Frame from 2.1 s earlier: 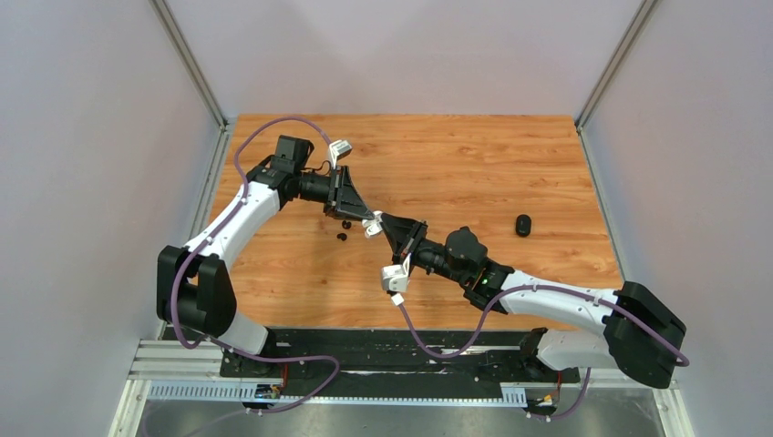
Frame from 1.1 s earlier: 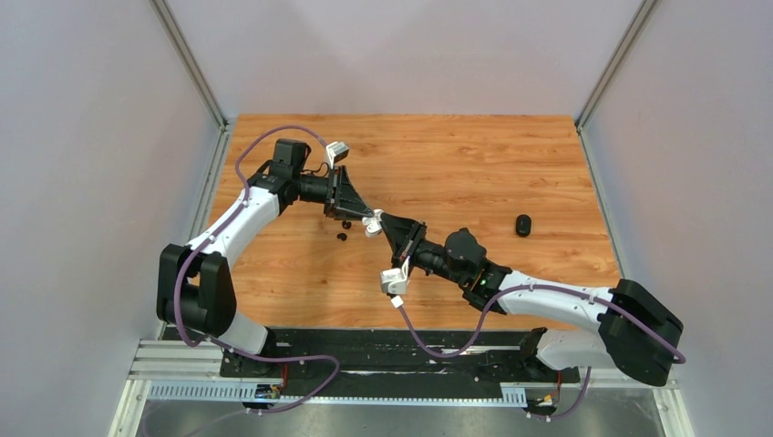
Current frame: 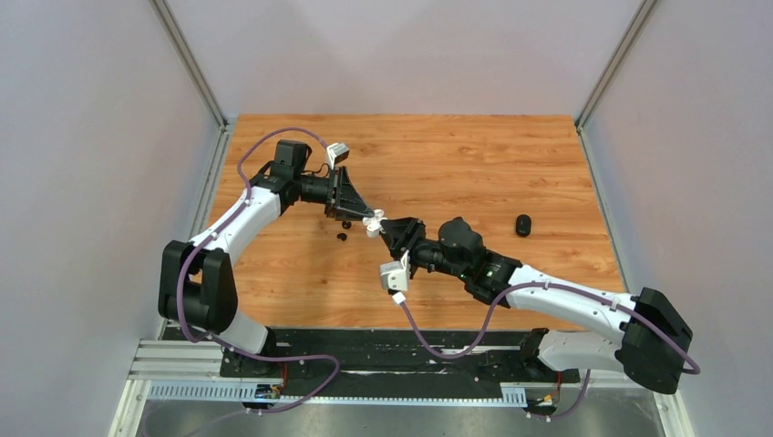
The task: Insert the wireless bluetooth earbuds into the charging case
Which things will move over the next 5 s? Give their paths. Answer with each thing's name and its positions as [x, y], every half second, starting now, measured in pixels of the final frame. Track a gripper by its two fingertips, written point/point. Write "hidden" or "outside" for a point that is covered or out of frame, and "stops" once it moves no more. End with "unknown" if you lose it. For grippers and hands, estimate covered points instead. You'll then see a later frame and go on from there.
white charging case: [374, 223] [372, 223] [357, 223] [337, 224] [328, 227] [325, 229] [326, 230] [343, 227] [363, 222] [377, 221] [379, 234]
white earbud: hidden hidden hidden [389, 267] [389, 268] [390, 269] [390, 269] [388, 254] [386, 236] [383, 225] [384, 229]
robot's left gripper: [373, 217]/[374, 214] [373, 218]/[374, 215] [367, 217]/[370, 214] [333, 216]/[337, 215] [319, 221]/[323, 220] [321, 221]/[325, 219] [321, 222]/[326, 221] [323, 222]/[327, 221] [350, 218]/[353, 218] [375, 211]/[376, 212] [379, 225]/[379, 228]
robot's right gripper: [381, 236]/[380, 224] [381, 236]/[379, 223] [388, 232]/[389, 214] [391, 254]/[394, 241] [378, 265]/[389, 250] [382, 272]/[393, 262] [382, 269]/[391, 262] [386, 264]/[388, 263] [391, 210]/[391, 207] [383, 232]/[381, 228] [386, 232]/[384, 228]

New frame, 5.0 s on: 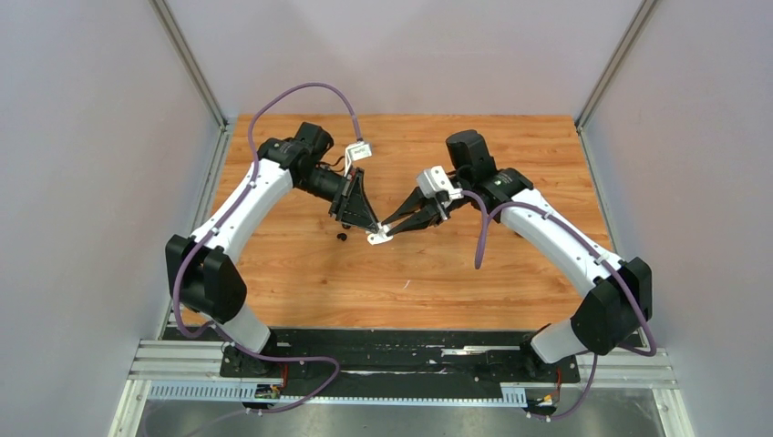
robot's right gripper: [386, 231]/[384, 228] [386, 233]/[384, 229] [386, 237]/[383, 234] [386, 240]/[384, 236] [388, 239]/[386, 235] [390, 241]/[388, 237] [389, 241]/[387, 238] [392, 243]/[389, 238] [396, 244]/[391, 237] stops

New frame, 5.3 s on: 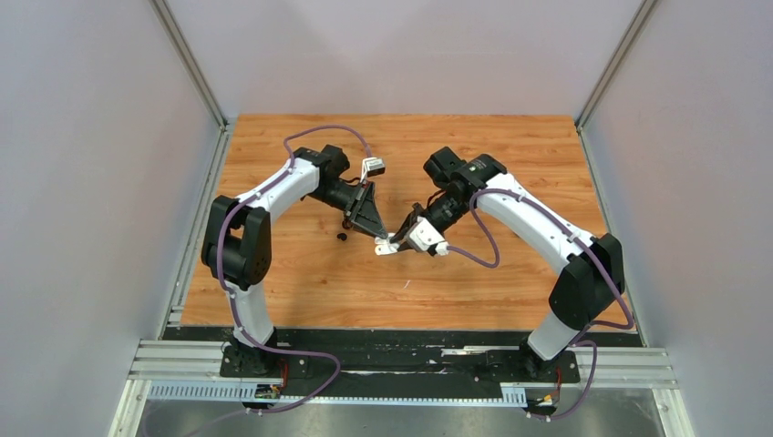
white charging case: [385, 246] [385, 249] [386, 249] [359, 232] [321, 227] [302, 233] stops
robot's left gripper: [387, 238]/[388, 237] [389, 243]/[389, 241] [389, 240]/[390, 238] [376, 227]/[378, 225] [318, 217]/[321, 216] [295, 224]/[299, 222] [295, 227]/[300, 226] stops
robot's right gripper: [398, 249]/[393, 245] [397, 257]/[392, 253] [401, 258]/[387, 247] [412, 208]/[405, 188] [385, 193]/[387, 180] [354, 212]/[359, 201] [350, 210]/[357, 200] [349, 209]/[356, 202] [350, 215]/[358, 207] [356, 216]/[359, 212] [366, 236]/[368, 233]

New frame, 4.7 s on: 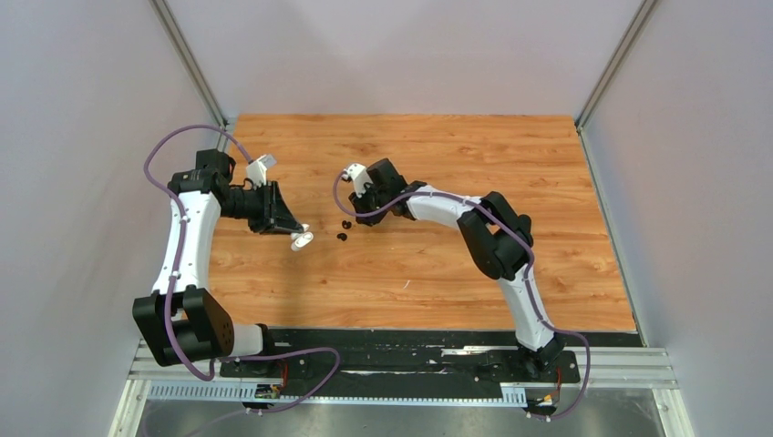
white charging case: [302, 239] [303, 238] [304, 238] [304, 238] [304, 239] [304, 241] [304, 241] [305, 243] [320, 241] [335, 238] [348, 230]
robot's left gripper: [298, 230]/[302, 229] [300, 229]/[304, 227] [301, 230]/[304, 228] [301, 229]/[304, 227] [300, 230]/[304, 228] [301, 233]/[304, 231] [301, 233]/[305, 232] [301, 233]/[305, 232] [302, 232]/[306, 230] [334, 228]/[338, 226] [352, 223]/[355, 220]
robot's right gripper: [360, 220]/[363, 217] [383, 250]/[384, 249] [406, 241]/[413, 241] [409, 227]/[411, 222] [408, 251]/[404, 243] [407, 253]/[403, 244] [399, 253]/[395, 244] [397, 250]/[396, 246] [401, 247]/[401, 244] [383, 206]/[384, 202] [371, 212]/[372, 208]

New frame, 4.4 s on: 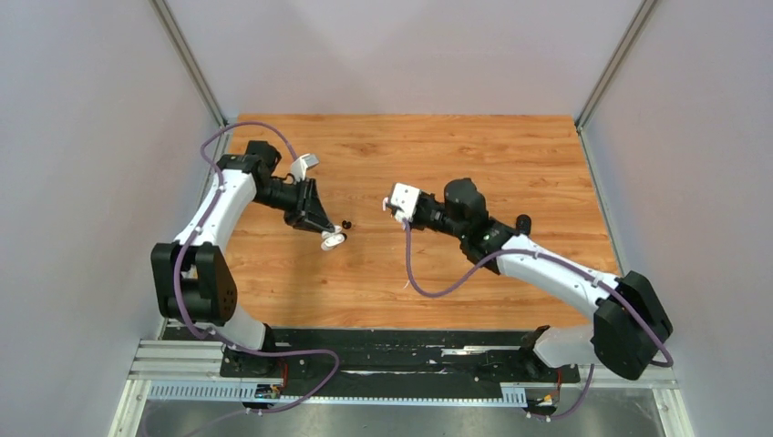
white charging case: [333, 239] [346, 231] [356, 223] [359, 217] [361, 211] stops
robot's left gripper: [330, 231]/[334, 229] [351, 222]/[354, 219] [359, 218]/[360, 215] [360, 206]/[361, 204] stops
robot's right gripper: [387, 204]/[389, 200] [372, 213]/[373, 209] [359, 214]/[360, 211] [359, 212]/[361, 209] [360, 213]/[361, 210] [360, 215]/[361, 212] [361, 216]/[361, 213] [361, 216]/[362, 213] [362, 214]/[363, 209] [360, 210]/[362, 203] [362, 211]/[364, 202]

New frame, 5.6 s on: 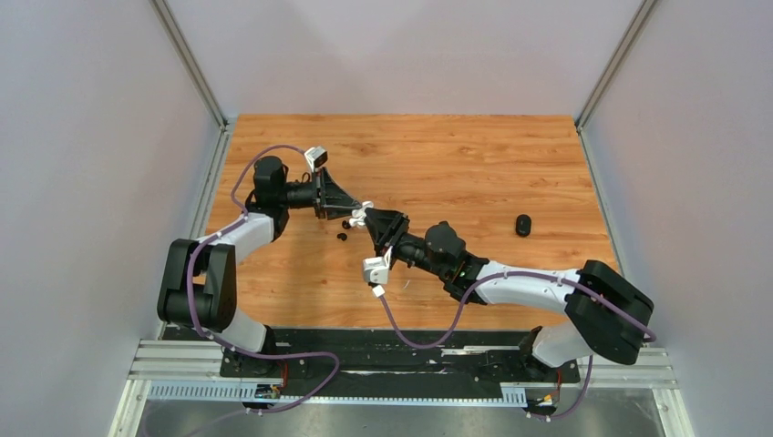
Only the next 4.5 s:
white charging case: [360, 215] [333, 205] [306, 196] [267, 207] [253, 210] [257, 213] [260, 216] [262, 215] [263, 214] [280, 207]
white earbud: [360, 218] [337, 236] [314, 253] [310, 256] hidden hidden hidden hidden [388, 272] [448, 284]
robot's left gripper: [362, 209]/[362, 205] [361, 210]/[362, 207] [309, 184]/[313, 182] [252, 205]/[257, 202] [246, 202]/[251, 198] [250, 205]/[255, 201] [254, 208]/[259, 205] [255, 208]/[259, 204] [257, 206]/[262, 202] [271, 200]/[276, 196]
robot's right gripper: [365, 219]/[366, 210] [366, 227]/[366, 213] [360, 229]/[365, 204] [314, 238]/[323, 228] [308, 259]/[317, 252] [309, 257]/[314, 253] [307, 255]/[316, 245] [304, 249]/[311, 242] [342, 271]/[342, 270] [391, 245]/[391, 239]

